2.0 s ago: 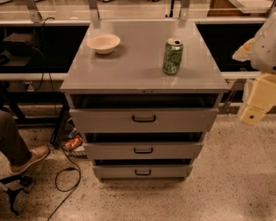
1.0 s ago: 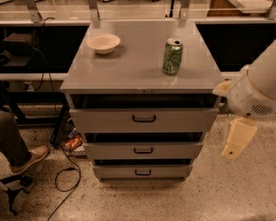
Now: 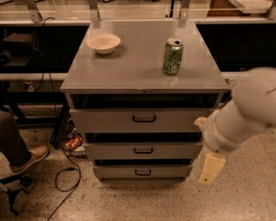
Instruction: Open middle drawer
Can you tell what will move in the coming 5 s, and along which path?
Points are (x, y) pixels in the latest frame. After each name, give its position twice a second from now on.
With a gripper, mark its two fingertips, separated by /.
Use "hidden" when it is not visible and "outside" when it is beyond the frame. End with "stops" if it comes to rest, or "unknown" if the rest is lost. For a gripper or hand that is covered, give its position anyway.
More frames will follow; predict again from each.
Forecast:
robot gripper: (194, 123)/(203, 183) (186, 134)/(191, 189) (181, 141)/(183, 191) (177, 143)/(181, 190) (171, 142)/(174, 187) (167, 140)/(169, 182) (169, 138)/(169, 179) (169, 135)/(167, 173) (169, 134)/(166, 169) (170, 138)/(168, 165) (171, 141)/(169, 160)

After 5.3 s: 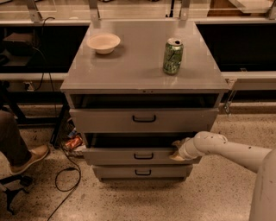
gray drawer with black handle: (143, 145) (143, 146) (144, 149) (144, 150) (144, 152) stops
robot gripper: (172, 144)/(170, 157) (173, 146)/(171, 160) (174, 151)/(172, 164) (175, 153)/(173, 167) (175, 155)/(173, 170) (176, 157)/(173, 171) (176, 157)/(173, 172) (176, 155)/(174, 174) (179, 146)/(176, 185) (181, 149)/(179, 187) (181, 155)/(180, 189)

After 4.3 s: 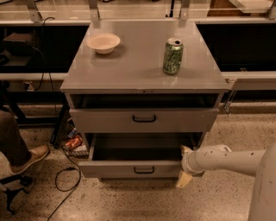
gray drawer with black handle: (144, 153) (144, 153) (144, 153) (144, 155) (144, 156) (144, 159) (144, 160) (144, 162) (144, 165) (144, 167) (144, 168)
robot gripper: (181, 146)/(178, 187) (181, 153)/(179, 189) (181, 157)/(179, 182) (182, 159)/(179, 175) (182, 163)/(180, 178) (183, 167)/(181, 182) (184, 170)/(182, 186) (185, 172)/(182, 188) (186, 177)/(183, 194) (187, 181)/(183, 199) (188, 182)/(184, 200)

